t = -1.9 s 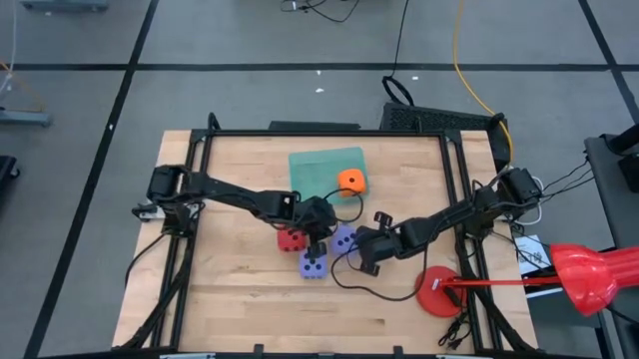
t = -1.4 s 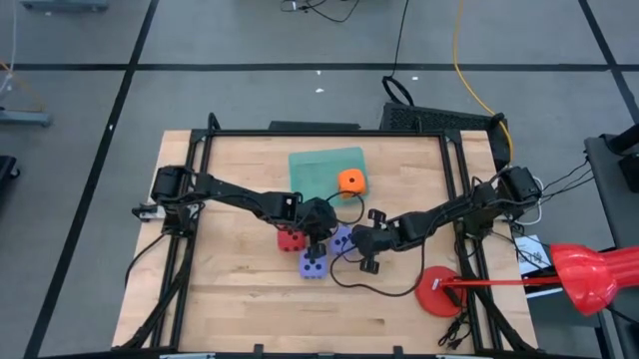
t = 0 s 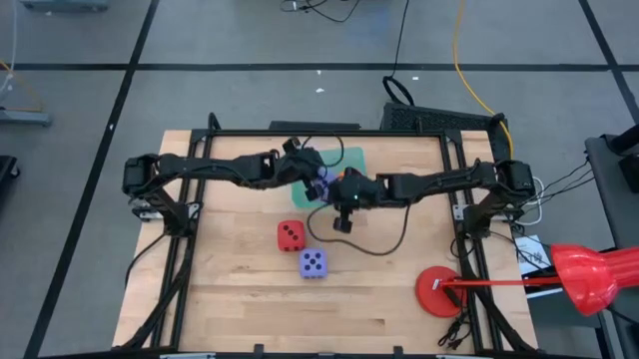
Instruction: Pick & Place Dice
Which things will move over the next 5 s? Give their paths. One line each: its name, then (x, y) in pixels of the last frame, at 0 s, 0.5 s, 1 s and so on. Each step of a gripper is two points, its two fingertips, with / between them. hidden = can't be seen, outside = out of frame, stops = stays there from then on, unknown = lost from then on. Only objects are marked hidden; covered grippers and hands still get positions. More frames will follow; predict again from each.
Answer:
purple foam die: (323, 185) (320, 179) (319, 179) (314, 170) (306, 168) stops
robot's left gripper: (321, 173)/(322, 175) (316, 167)/(317, 169) (311, 171)/(312, 173) (295, 161)/(296, 163) (250, 166)/(251, 168) (232, 180)/(232, 180) (238, 200)/(238, 200) (247, 212)/(247, 212) (251, 217)/(251, 217) stops
robot's right gripper: (326, 191)/(326, 191) (330, 181)/(330, 181) (329, 186)/(329, 186) (331, 185)/(331, 185) (335, 200)/(335, 200) (376, 210)/(376, 210) (385, 214)/(385, 214) (385, 213)/(385, 213) (381, 214)/(381, 213) (365, 220)/(366, 213) (332, 265)/(330, 240)

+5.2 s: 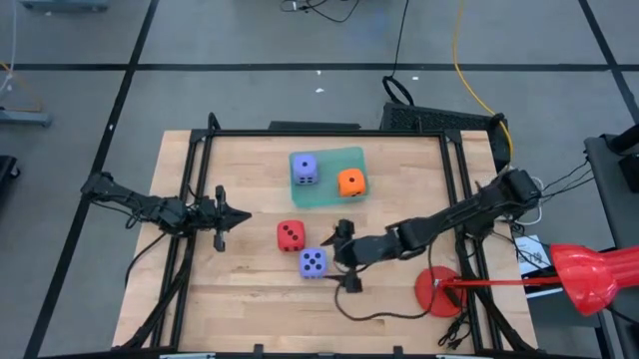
purple foam die: (313, 262) (313, 262) (313, 262) (311, 261) (308, 259) (304, 257) (322, 225) (358, 202) (377, 198) (366, 194) (343, 187)
robot's right gripper: (323, 276)/(321, 246) (311, 275)/(309, 247) (312, 275)/(311, 247) (312, 275)/(312, 249) (304, 272)/(303, 249) (303, 272)/(301, 247) (316, 237)/(314, 209) (366, 214)/(365, 188) (380, 212)/(381, 188) (376, 195)/(383, 175) (333, 191)/(339, 169)

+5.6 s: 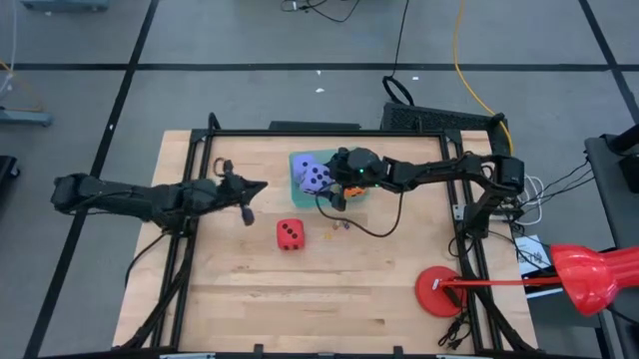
purple foam die: (316, 179) (318, 180) (319, 181) (321, 182) (323, 185) (325, 187) stops
robot's left gripper: (268, 183)/(268, 184) (301, 180)/(301, 181) (320, 180)/(320, 180) (323, 183)/(323, 183) (322, 185)/(322, 185) (316, 185)/(316, 185) (314, 183)/(314, 183) (287, 193)/(287, 193) (258, 191)/(258, 191) (250, 192)/(250, 193) (245, 197)/(245, 199)
robot's right gripper: (314, 190)/(317, 168) (317, 193)/(320, 171) (317, 192)/(321, 169) (319, 192)/(323, 170) (320, 195)/(324, 173) (313, 199)/(317, 174) (315, 201)/(319, 176) (332, 214)/(321, 187) (350, 226)/(329, 199) (346, 238)/(327, 212) (343, 244)/(326, 216)

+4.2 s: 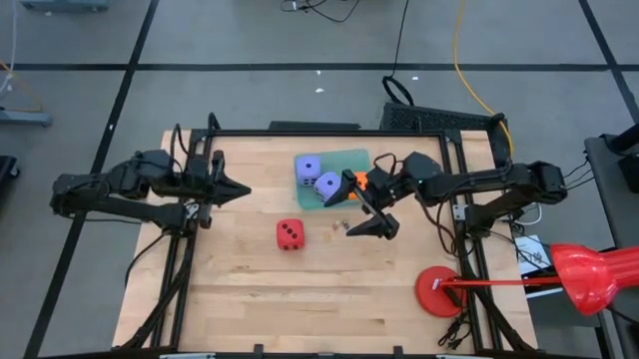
robot's left gripper: (251, 189)/(251, 190) (249, 192)/(249, 192) (243, 197)/(242, 197) (243, 197)/(242, 198) (252, 201)/(252, 202) (268, 203)/(268, 203) (266, 212)/(266, 212) (266, 211)/(266, 211) (266, 210)/(266, 211) (266, 214)/(266, 215) (265, 219)/(265, 220)
robot's right gripper: (350, 230)/(328, 203) (340, 235)/(325, 209) (344, 244)/(326, 217) (348, 252)/(328, 226) (336, 257)/(325, 225) (335, 234)/(334, 205) (349, 229)/(350, 202) (349, 229)/(350, 202) (349, 228)/(350, 201) (337, 231)/(339, 203) (303, 240)/(303, 211)

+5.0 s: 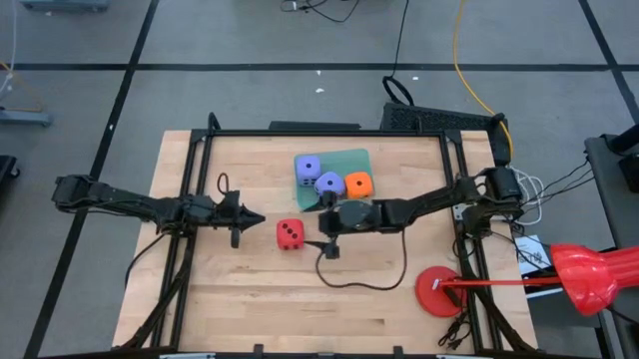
red foam die: (290, 234) (290, 234) (290, 234) (290, 234) (296, 233) (306, 229) (313, 230) (317, 252) (319, 267) (323, 274) (323, 274)
robot's left gripper: (265, 219)/(265, 220) (263, 228)/(263, 228) (265, 234)/(265, 235) (272, 237)/(272, 237) (286, 237)/(287, 237) (301, 243)/(301, 244) (301, 244)/(301, 244) (301, 245)/(301, 245) (304, 248)/(304, 249) (295, 250)/(295, 251) (290, 258)/(290, 259)
robot's right gripper: (303, 240)/(303, 211) (293, 239)/(292, 212) (291, 241)/(291, 214) (298, 246)/(298, 219) (299, 249)/(296, 222) (308, 242)/(306, 216) (313, 243)/(312, 218) (316, 259)/(312, 234) (317, 253)/(312, 227) (328, 273)/(322, 249) (327, 283)/(321, 256)

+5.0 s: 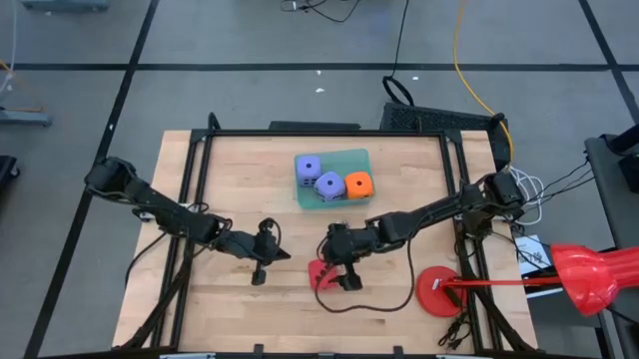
red foam die: (323, 274) (323, 274) (321, 273) (320, 272) (319, 262) (329, 236) (378, 195) (393, 200) (388, 202) (386, 203) (385, 207)
robot's left gripper: (290, 258)/(290, 259) (292, 249)/(292, 249) (291, 250)/(291, 251) (291, 249)/(291, 250) (290, 247)/(290, 248) (282, 233)/(282, 233) (267, 234)/(266, 236) (260, 227)/(260, 227) (256, 218)/(256, 218) stops
robot's right gripper: (327, 283)/(321, 256) (324, 281)/(319, 254) (325, 284)/(321, 258) (326, 282)/(322, 257) (317, 275)/(313, 248) (332, 251)/(328, 220) (386, 212)/(384, 178) (402, 215)/(401, 184) (394, 216)/(395, 188) (392, 217)/(392, 190) (392, 219)/(391, 193)

